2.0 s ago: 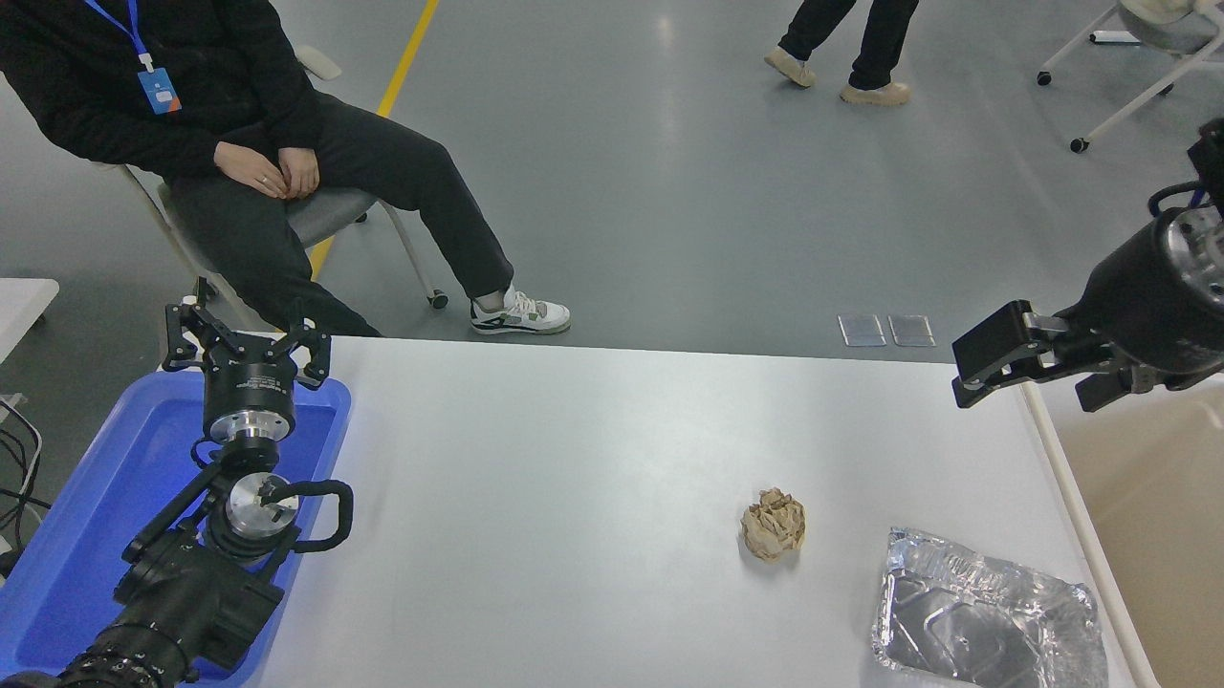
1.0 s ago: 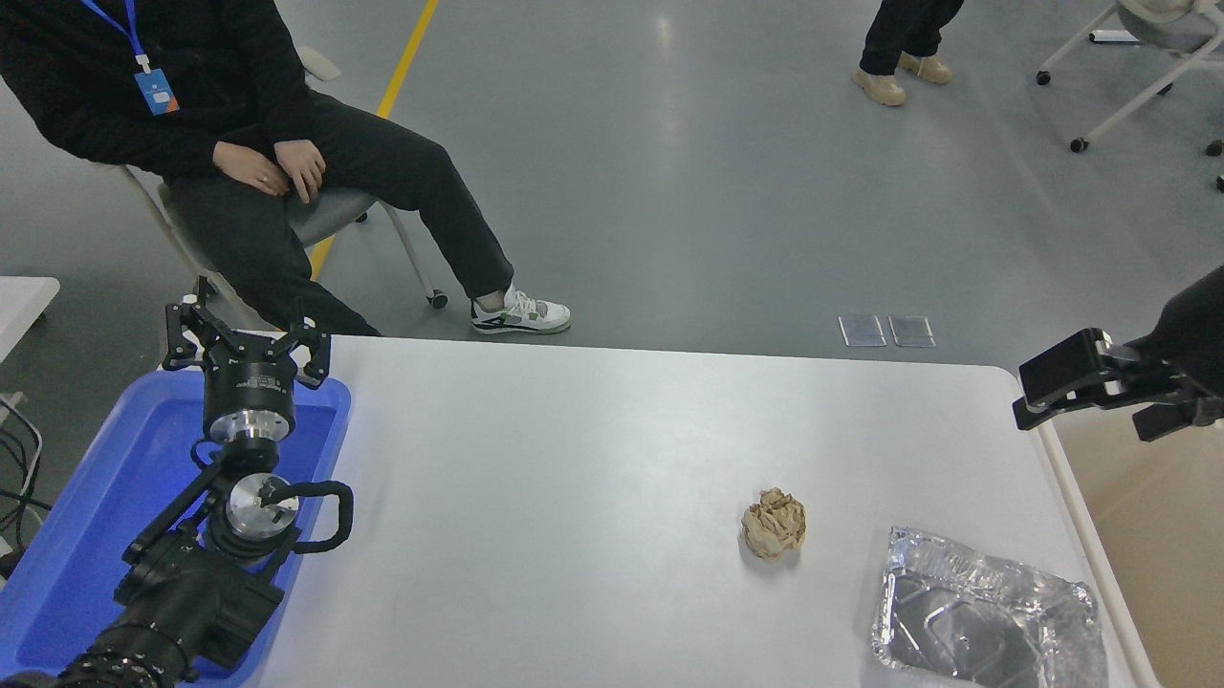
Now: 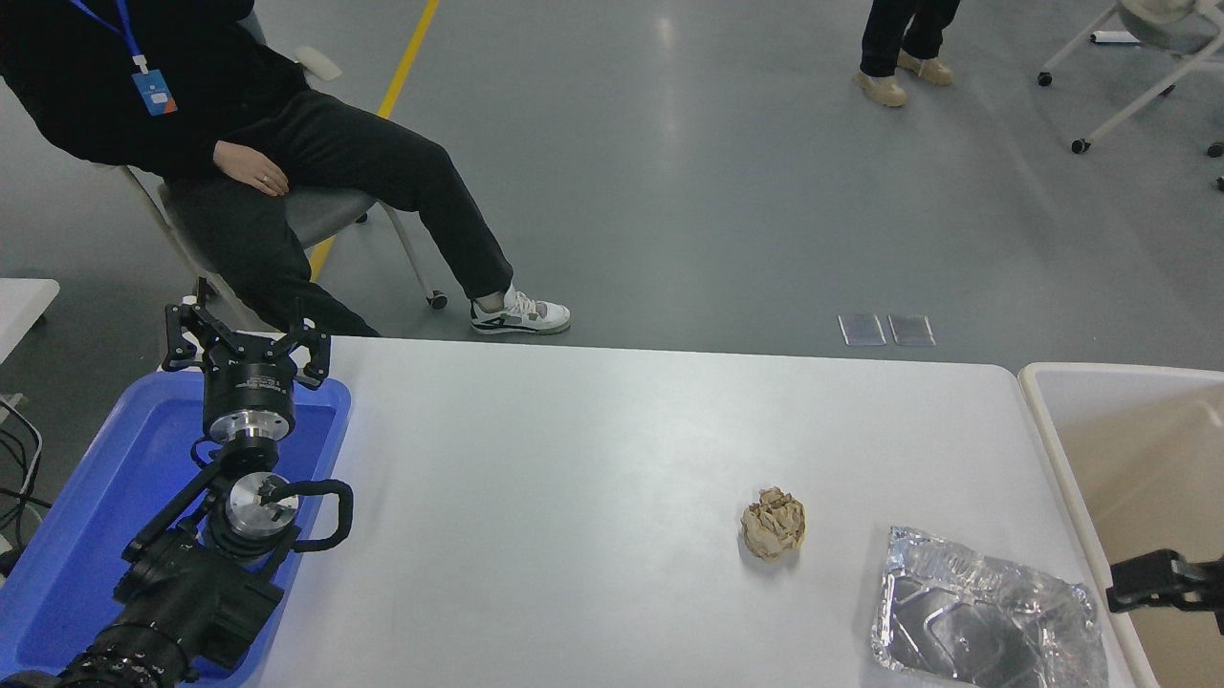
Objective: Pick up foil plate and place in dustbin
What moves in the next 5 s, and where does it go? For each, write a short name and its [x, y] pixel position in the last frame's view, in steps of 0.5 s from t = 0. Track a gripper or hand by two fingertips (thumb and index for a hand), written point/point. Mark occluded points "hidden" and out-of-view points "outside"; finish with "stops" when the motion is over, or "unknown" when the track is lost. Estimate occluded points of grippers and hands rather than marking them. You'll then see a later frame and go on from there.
silver foil plate: [987, 613] [987, 613] [987, 613] [987, 613] [995, 613] [1007, 603] [1023, 584] [1053, 557] [1077, 505] [1087, 447] [1114, 360]
human hand on the left: [273, 170]/[287, 185] [273, 170]/[287, 185] [273, 170]/[287, 185] [273, 170]/[287, 185] [273, 170]/[287, 185] [273, 170]/[287, 185] [273, 170]/[287, 185] [273, 170]/[287, 185] [273, 170]/[287, 185] [273, 170]/[287, 185] [258, 164]/[262, 183]
robot's right gripper: [1119, 604]/[1222, 627] [1072, 630]/[1167, 656] [1044, 646]/[1135, 668] [1045, 654]/[1113, 669] [1077, 655]/[1077, 655] [1098, 646]/[1098, 646] [1117, 619]/[1117, 619] [1152, 582]/[1152, 582] [1184, 527]/[1184, 527] [1209, 462]/[1209, 462] outside

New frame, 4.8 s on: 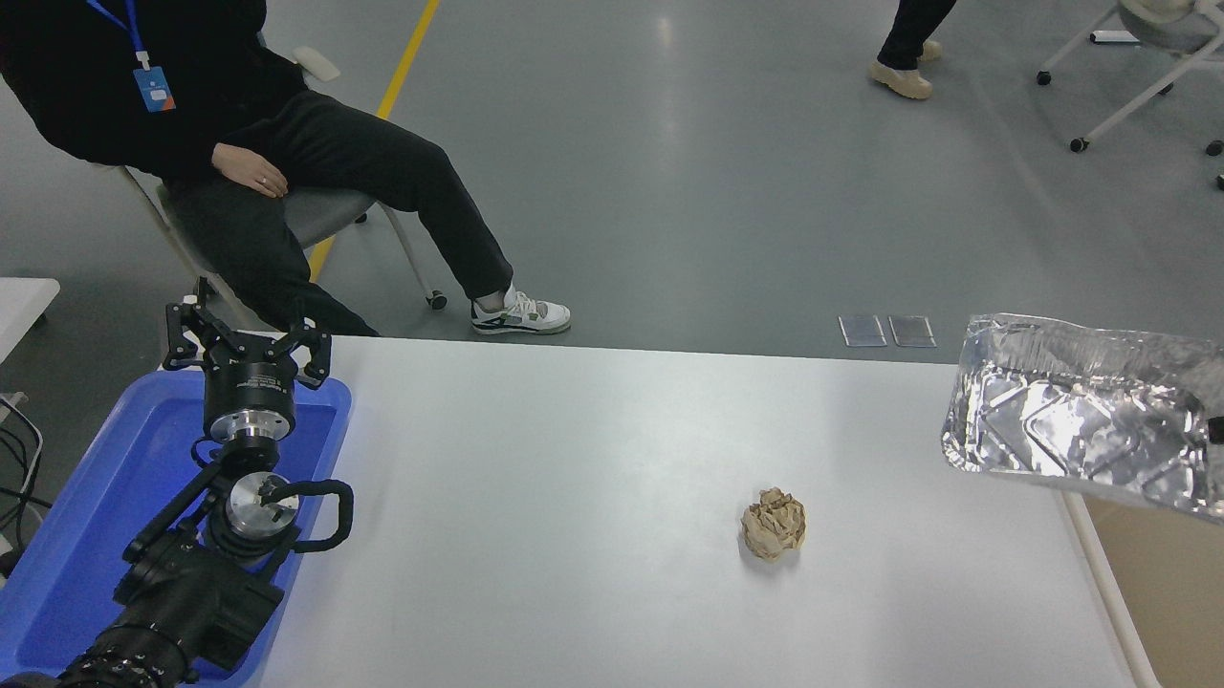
silver foil plate: [1094, 411] [1141, 288] hidden hidden hidden [1220, 294] [1209, 396] [1193, 463] [1145, 526] hidden hidden
human hand on the left: [273, 170]/[287, 185] [238, 155]/[226, 180] [240, 154]/[230, 175] [245, 154]/[236, 173] [252, 157]/[242, 175] [253, 157]/[243, 175] [252, 157]/[243, 174] [252, 157]/[243, 174] [202, 127]/[188, 151] [169, 119]/[155, 143] [158, 128]/[146, 149]

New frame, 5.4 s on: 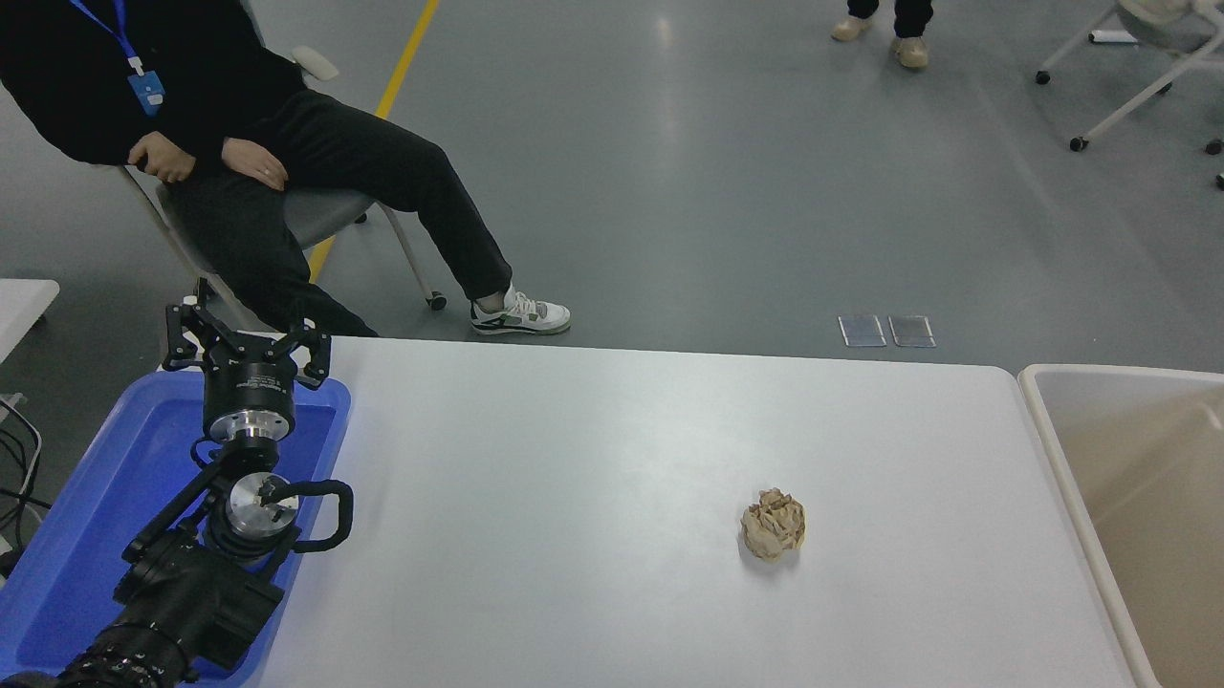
robot's right gripper: outside outside outside outside outside outside outside outside outside [1096, 357]/[1158, 422] [1002, 313]/[1080, 355]

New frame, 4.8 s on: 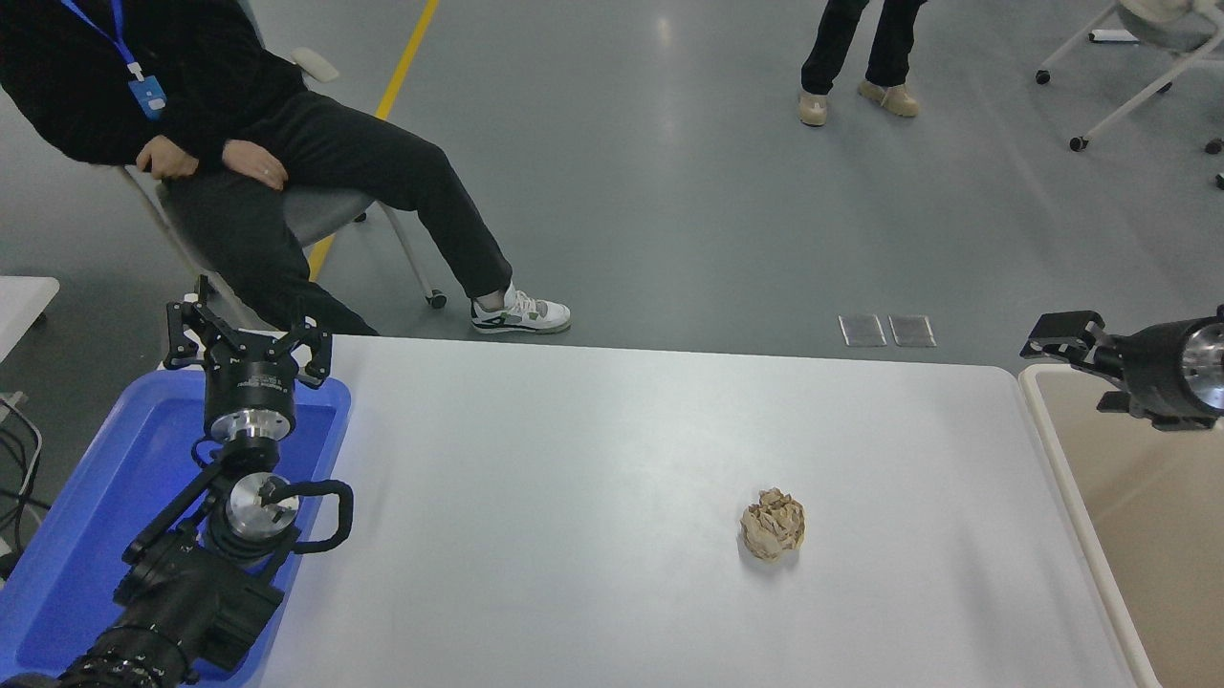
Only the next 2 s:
robot's right gripper: [1034, 352]/[1104, 404] [985, 262]/[1076, 288] [962, 263]/[1067, 268] [870, 321]/[979, 318] [859, 382]/[972, 376]

